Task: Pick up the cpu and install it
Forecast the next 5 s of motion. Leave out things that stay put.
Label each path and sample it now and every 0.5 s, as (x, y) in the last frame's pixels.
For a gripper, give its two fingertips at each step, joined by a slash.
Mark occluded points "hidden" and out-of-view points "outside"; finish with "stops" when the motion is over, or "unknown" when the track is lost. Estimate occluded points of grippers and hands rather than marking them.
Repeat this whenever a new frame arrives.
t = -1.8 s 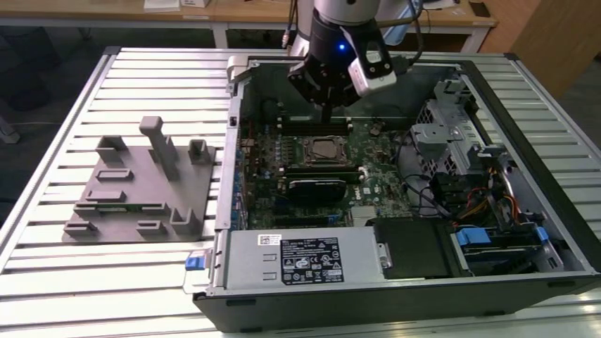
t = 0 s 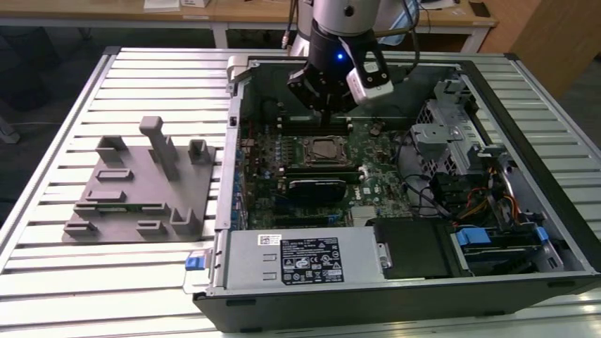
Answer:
gripper: (322, 132)/(322, 132) (322, 135)/(322, 135) (322, 138)/(322, 138) (322, 141)/(321, 141) (321, 144)/(321, 144) (321, 146)/(321, 146) (321, 149)/(320, 149) (320, 152)/(320, 152) (320, 155)/(320, 155) stops

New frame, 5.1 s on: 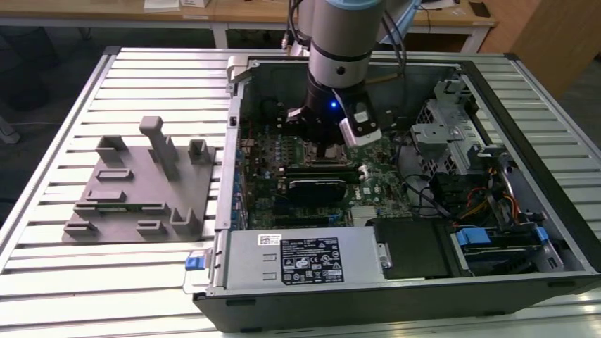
gripper: (318, 159)/(318, 159) (316, 160)/(316, 160) (316, 160)/(316, 160) (316, 162)/(316, 162) (316, 164)/(316, 164) (315, 165)/(315, 164) (314, 165)/(314, 165) (312, 164)/(312, 164) stops

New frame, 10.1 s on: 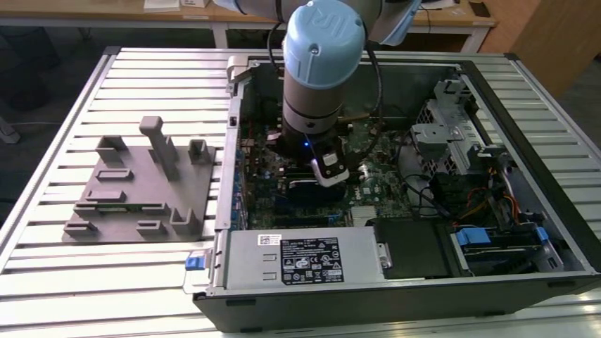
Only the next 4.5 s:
gripper: (299, 168)/(299, 168) (299, 165)/(299, 165) (300, 161)/(299, 161) (300, 158)/(300, 158) (300, 158)/(300, 158) (302, 156)/(301, 156) (303, 157)/(303, 157) (306, 156)/(305, 156) (308, 154)/(308, 154) (312, 152)/(311, 151)

